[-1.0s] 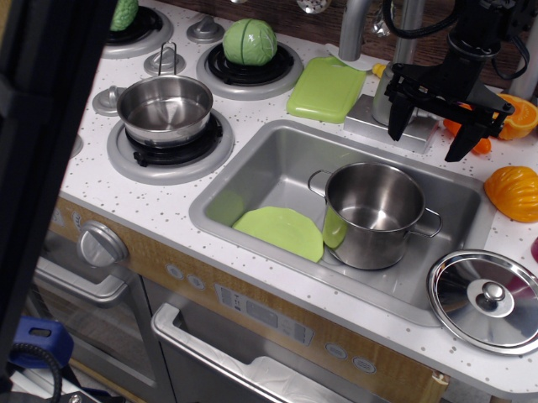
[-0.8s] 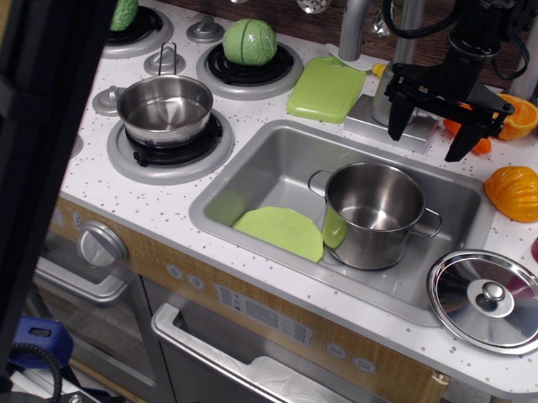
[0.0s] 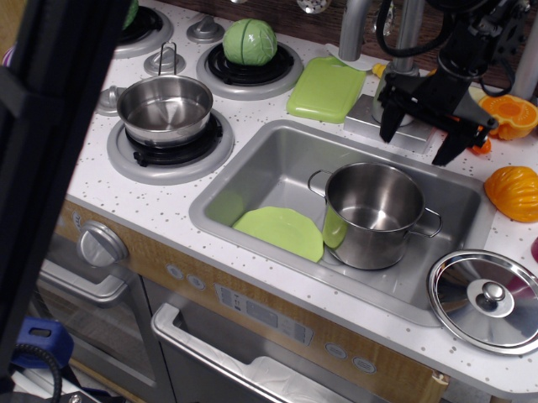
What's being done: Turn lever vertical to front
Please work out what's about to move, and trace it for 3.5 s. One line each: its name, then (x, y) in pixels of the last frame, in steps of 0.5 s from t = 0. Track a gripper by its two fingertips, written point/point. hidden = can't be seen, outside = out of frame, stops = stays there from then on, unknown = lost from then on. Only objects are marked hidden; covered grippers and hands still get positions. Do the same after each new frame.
gray faucet lever: (441, 92) (441, 92) (441, 92) (441, 92) (441, 92) (437, 101) (434, 110) (432, 113)
black robot gripper: (386, 141)/(437, 165) (404, 110)/(458, 133) (415, 88)/(470, 111) (418, 86)/(468, 108) (426, 86)/(460, 99) (419, 105)/(451, 117) (410, 136)/(440, 146) (409, 143)/(440, 152)

